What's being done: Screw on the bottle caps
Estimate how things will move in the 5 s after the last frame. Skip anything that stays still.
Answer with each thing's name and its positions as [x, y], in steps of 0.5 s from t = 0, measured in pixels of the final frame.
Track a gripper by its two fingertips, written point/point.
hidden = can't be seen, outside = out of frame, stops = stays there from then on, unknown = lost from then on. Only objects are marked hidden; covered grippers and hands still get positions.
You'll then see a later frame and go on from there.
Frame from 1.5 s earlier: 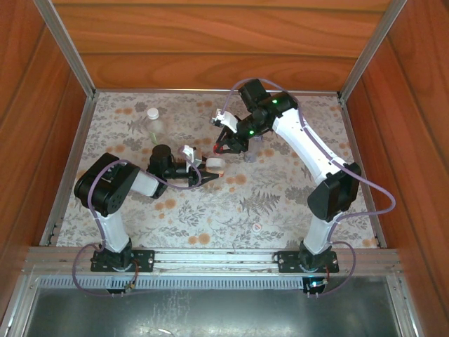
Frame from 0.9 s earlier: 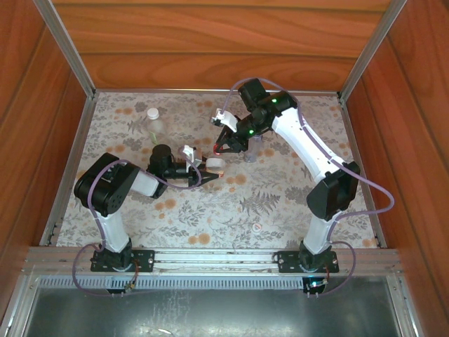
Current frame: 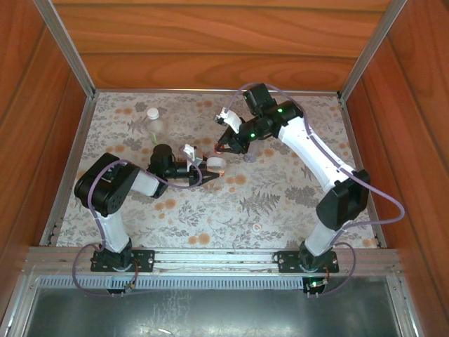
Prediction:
red bottle cap: [219, 147] [218, 145] [217, 143] hidden hidden hidden hidden hidden [211, 138] [212, 139] [213, 141]
robot's left gripper: [217, 164]/[218, 174] [217, 163]/[219, 172] [216, 160]/[219, 170] [215, 156]/[219, 166] [215, 156]/[219, 166] [215, 155]/[219, 165] [216, 155]/[220, 164] [215, 153]/[219, 162] [215, 153]/[219, 162] [216, 157]/[219, 166] [216, 159]/[219, 168]
robot's right gripper: [217, 150]/[219, 145] [216, 147]/[220, 142] [213, 145]/[219, 141] [209, 144]/[215, 141] [210, 145]/[217, 141] [211, 144]/[218, 141] [213, 141]/[222, 140] [217, 154]/[231, 149] [221, 144]/[237, 138] [214, 139]/[224, 125] [209, 143]/[214, 127]

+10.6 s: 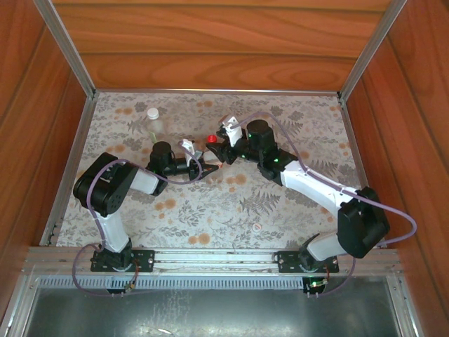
robot's right gripper: [207, 145]/[217, 134] [211, 149]/[223, 135] [215, 126]/[226, 123] [214, 137]/[220, 136] [213, 139]/[217, 139] [213, 140]/[217, 140] [213, 140]/[216, 140] [216, 144]/[219, 144] [214, 144]/[220, 143] [211, 140]/[216, 139] [214, 141]/[219, 141]

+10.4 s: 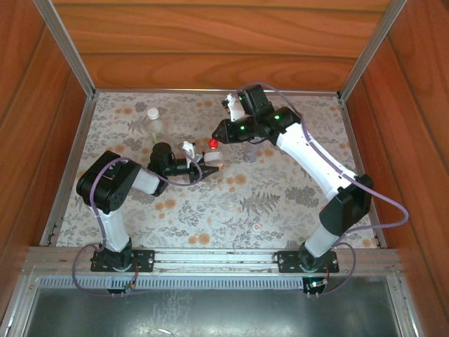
robot's right gripper: [213, 137]/[218, 137] [217, 143]/[219, 142] [217, 141]/[222, 141] [214, 138]/[215, 138] [219, 145]/[220, 145] [213, 137]/[218, 137] [217, 142]/[218, 142] [218, 144]/[225, 144] [212, 130]/[218, 129] [211, 136]/[214, 136] [213, 139]/[216, 139]

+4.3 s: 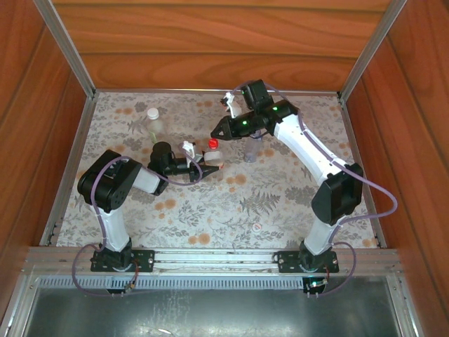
red bottle cap: [213, 143] [213, 144] [213, 144] [214, 144] [214, 145] [214, 146] [213, 148] [214, 151] [214, 154] stops
robot's right gripper: [211, 136]/[215, 136] [212, 137]/[214, 137] [215, 140]/[218, 140] [213, 136]/[217, 136] [212, 138]/[214, 138] [216, 141]/[218, 141] [220, 141]/[228, 135] [219, 162]/[219, 146] [215, 158]/[213, 143] [216, 163]/[214, 150] [216, 163]/[215, 152]

